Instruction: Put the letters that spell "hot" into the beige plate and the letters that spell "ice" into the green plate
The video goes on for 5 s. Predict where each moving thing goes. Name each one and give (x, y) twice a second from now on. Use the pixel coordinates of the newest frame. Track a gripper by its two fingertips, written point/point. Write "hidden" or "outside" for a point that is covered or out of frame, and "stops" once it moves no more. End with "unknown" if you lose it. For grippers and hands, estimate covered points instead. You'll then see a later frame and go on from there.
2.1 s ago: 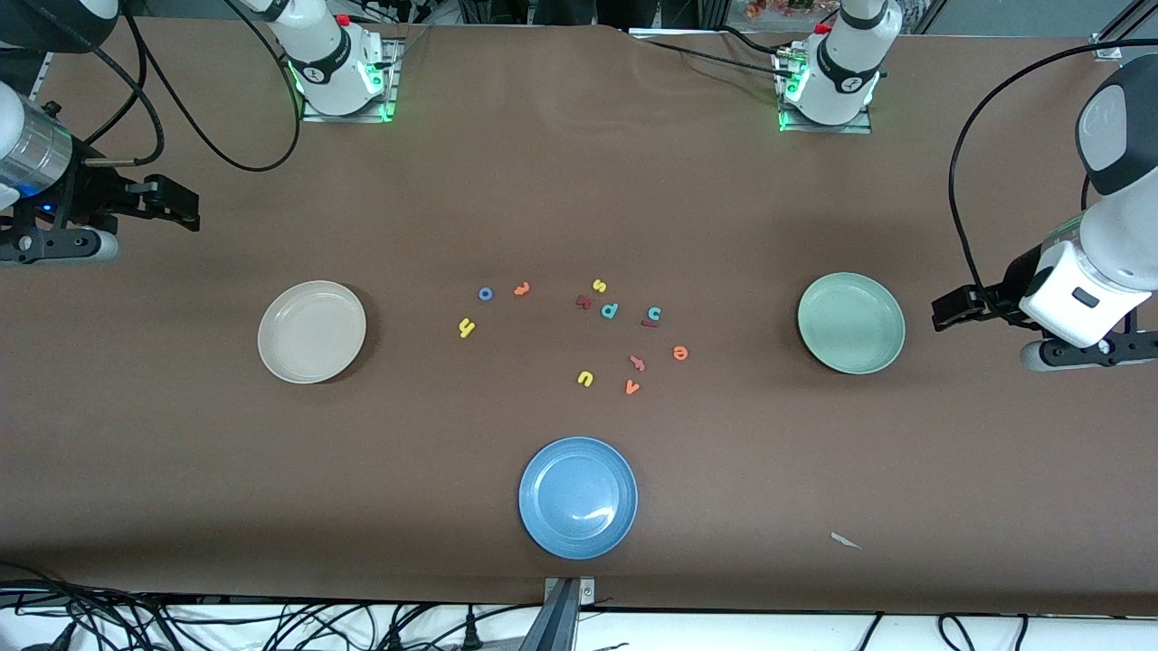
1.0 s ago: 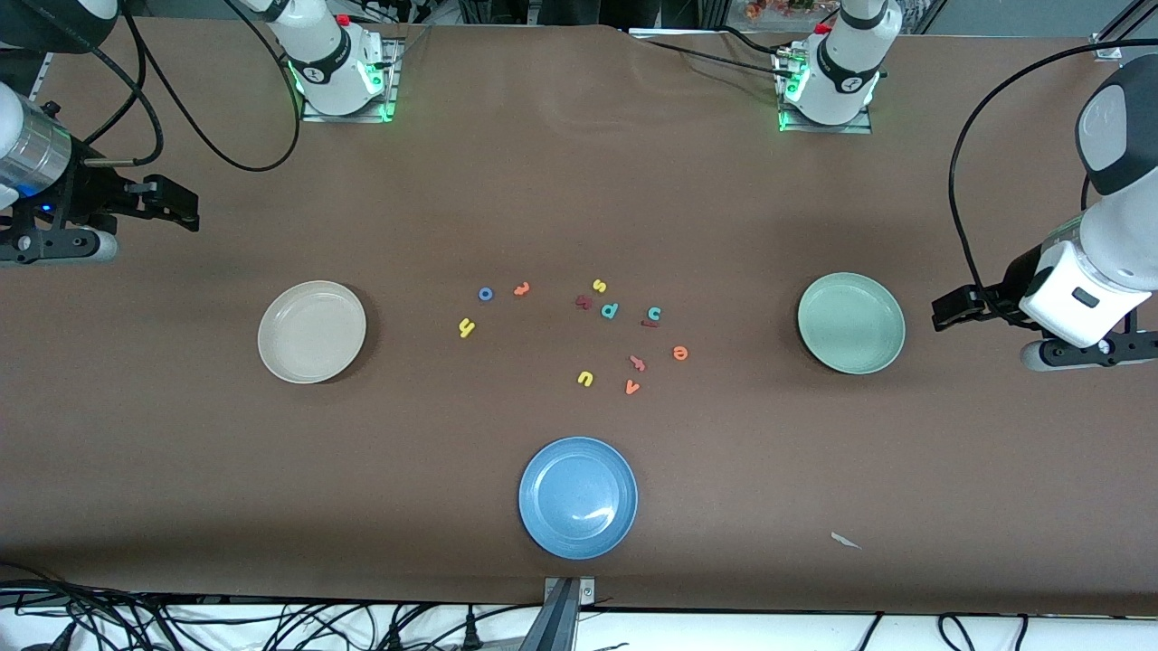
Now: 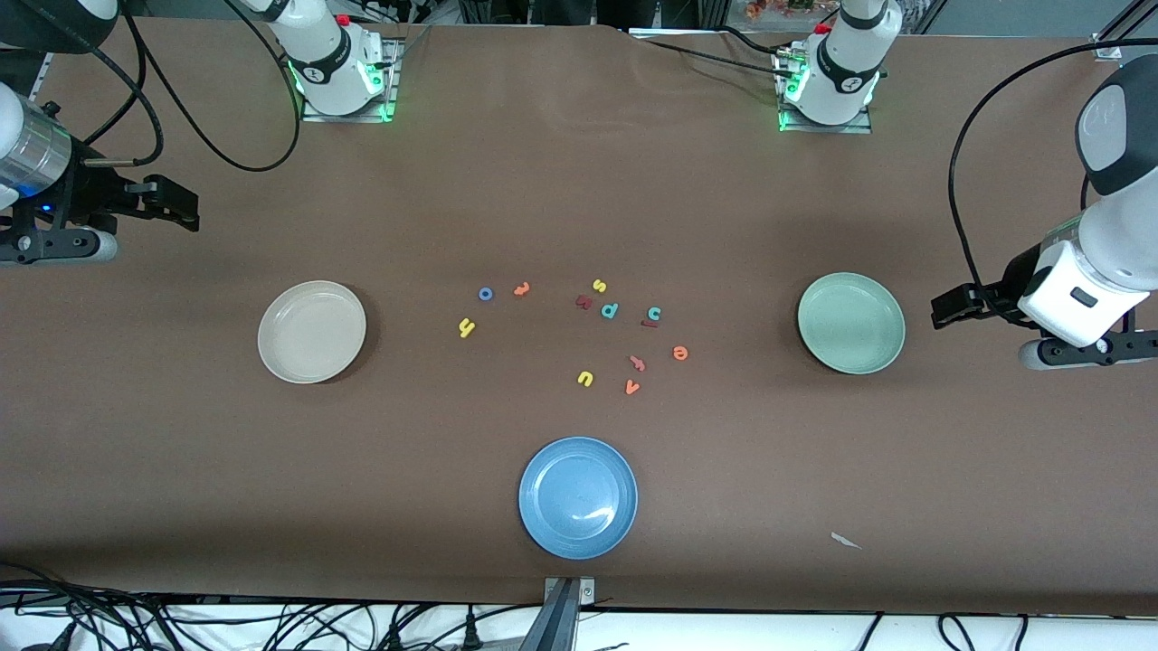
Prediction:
robot's left gripper: (937, 321)/(1005, 315) (937, 321)/(1005, 315) (937, 321)/(1005, 315) (936, 321)/(1003, 315) (934, 319)/(1002, 315) (934, 319)/(1001, 315) (933, 318)/(1001, 314) (932, 317)/(999, 313) (919, 310)/(985, 309) (839, 306)/(900, 299) (737, 342)/(786, 323)
robot's right gripper: (119, 228)/(194, 225) (120, 228)/(195, 224) (123, 228)/(197, 224) (117, 227)/(191, 225) (120, 233)/(190, 234) (119, 233)/(189, 234) (123, 237)/(192, 237) (123, 242)/(193, 241) (115, 242)/(185, 239) (143, 259)/(211, 256) (217, 284)/(278, 287)

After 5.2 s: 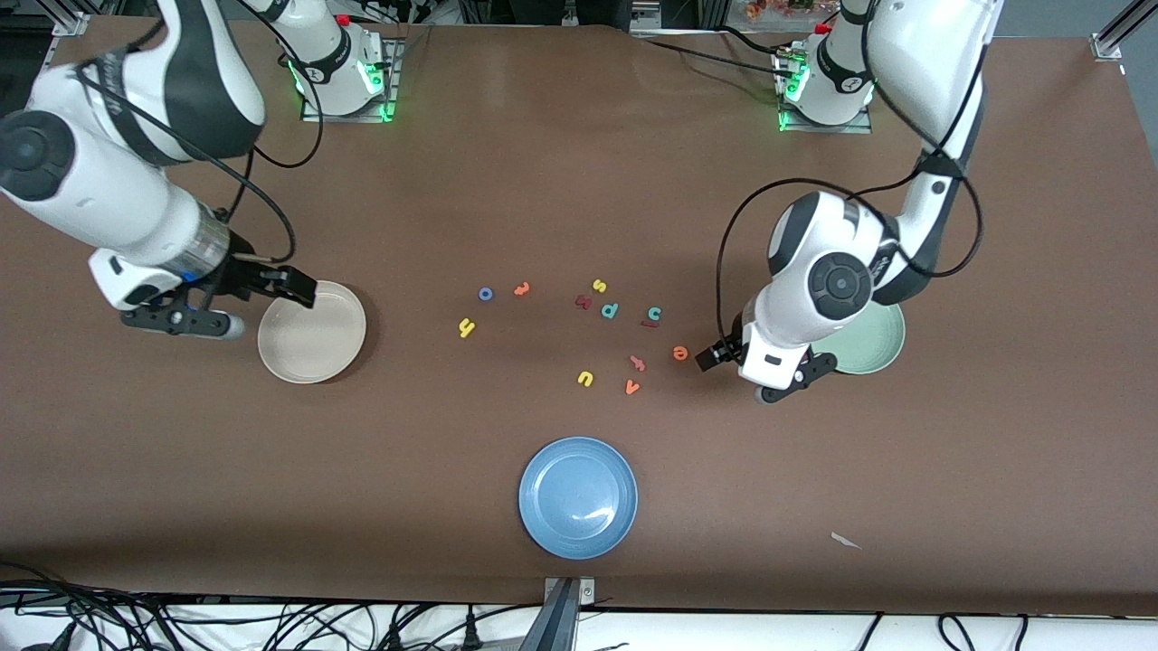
orange letter e: (680, 353) (680, 353) hidden hidden hidden hidden hidden hidden hidden (834, 311) (834, 311)
robot's left gripper: (706, 360)/(750, 337) (673, 368)/(711, 344) (663, 356)/(694, 338) (668, 354)/(689, 343) (674, 354)/(684, 348) (727, 334)/(740, 329) (804, 304)/(817, 303) (833, 301)/(848, 301) (808, 311)/(855, 308) (726, 324)/(770, 309) (647, 325)/(688, 308)
robot's right gripper: (250, 295)/(308, 302) (332, 322)/(383, 336) (385, 312)/(429, 335) (422, 307)/(457, 337) (442, 310)/(474, 340) (449, 309)/(479, 338) (453, 308)/(482, 337) (456, 311)/(481, 336) (458, 313)/(480, 335) stops

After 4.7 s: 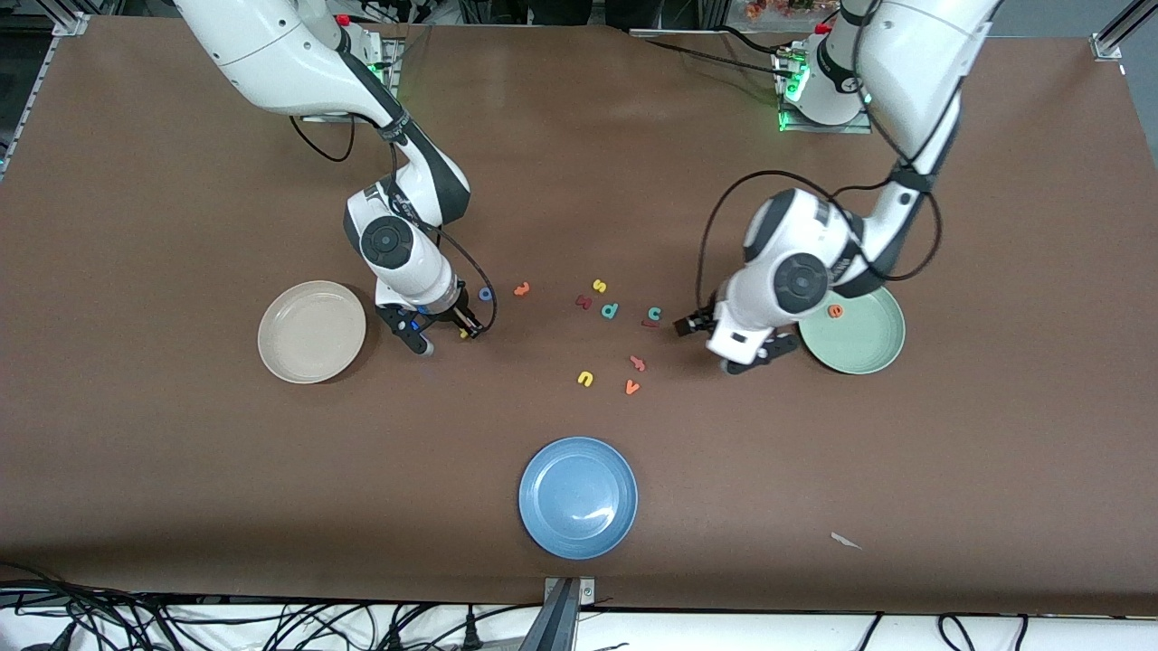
yellow letter h: (465, 327) (465, 327) (463, 327) (395, 330) (327, 332) (309, 335) stops
teal letter c: (653, 313) hidden hidden hidden hidden hidden hidden hidden hidden hidden (872, 306)
robot's left gripper: (685, 326)/(728, 309) (639, 319)/(681, 305) (634, 310)/(671, 302) (641, 313)/(670, 307) (650, 314)/(661, 312) (653, 316)/(664, 313) (718, 304)/(731, 302) (821, 298)/(835, 298) (878, 298)/(890, 300) (846, 310)/(883, 314) (739, 322)/(787, 306)
robot's right gripper: (462, 318)/(476, 332) (463, 319)/(476, 331) (466, 322)/(474, 330) (419, 317)/(429, 324) (322, 325)/(335, 329) (281, 325)/(294, 328) (268, 324)/(293, 330) (292, 320)/(322, 331) (393, 303)/(421, 320) (455, 294)/(481, 312) (479, 292)/(503, 309)

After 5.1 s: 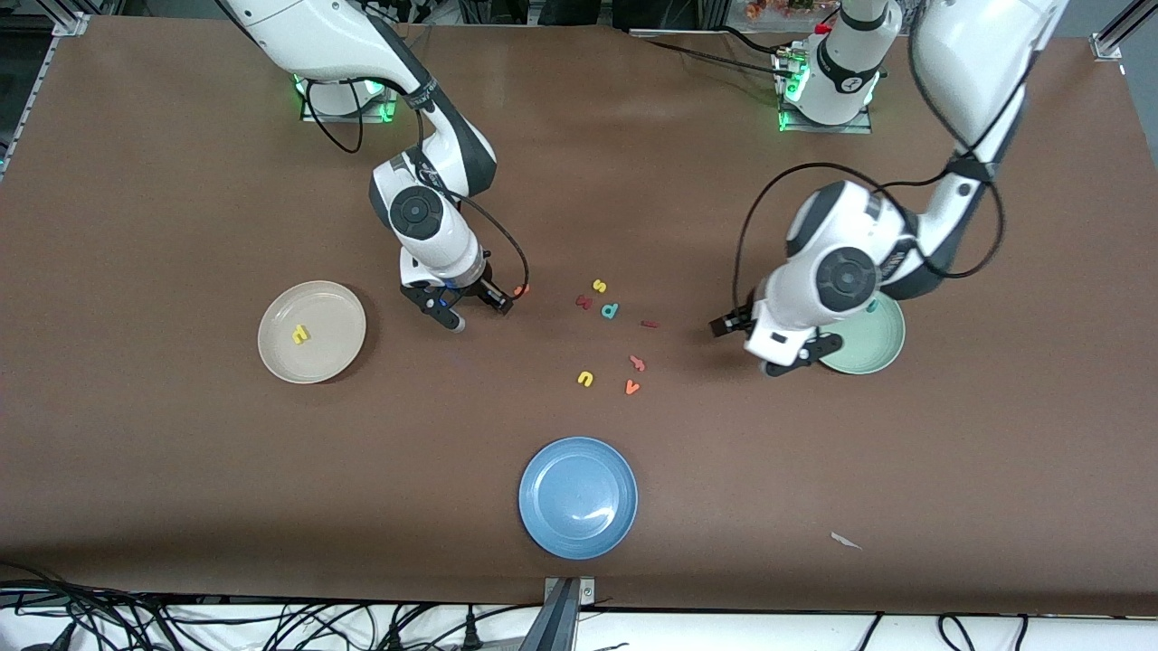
dark red letter i: (648, 324) (648, 324) hidden hidden hidden hidden hidden hidden (818, 322) stops
robot's left gripper: (721, 326)/(766, 307) (658, 342)/(691, 316) (630, 329)/(661, 304) (635, 331)/(651, 318) (647, 331)/(649, 329) (720, 326)/(723, 324) (813, 314)/(816, 313) (817, 315)/(833, 313) (864, 301)/(922, 299) (913, 276)/(980, 277) (913, 274)/(979, 276)
robot's right gripper: (478, 291)/(502, 309) (472, 285)/(495, 302) (473, 287)/(492, 300) (478, 291)/(488, 298) (419, 297)/(430, 304) (309, 305)/(323, 309) (298, 302)/(318, 308) (322, 297)/(347, 307) (414, 290)/(435, 305) (474, 276)/(492, 292) (506, 271)/(522, 288)

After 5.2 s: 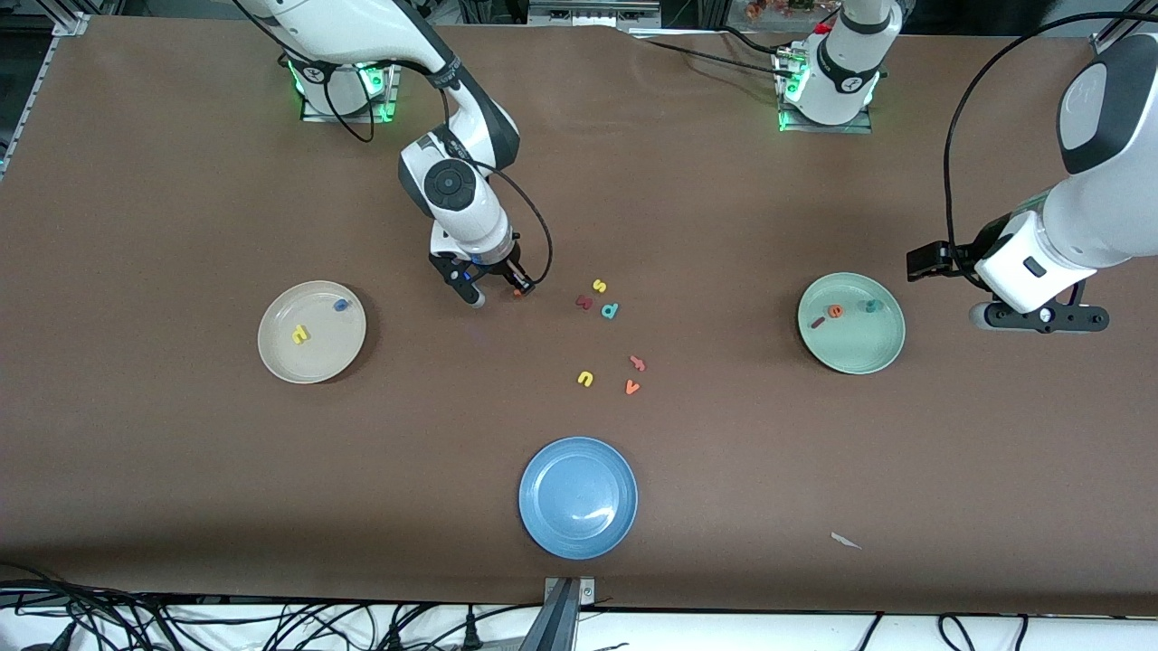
orange letter t: (521, 289) hidden hidden hidden hidden hidden hidden hidden (322, 327) stops
robot's right gripper: (510, 274)/(525, 290) (515, 281)/(530, 298) (515, 286)/(530, 303) (520, 293)/(525, 298) (494, 299)/(500, 305) (402, 303)/(410, 308) (319, 309)/(328, 312) (303, 301)/(314, 305) (288, 295)/(327, 308) (283, 295)/(328, 309) (278, 300)/(324, 315)

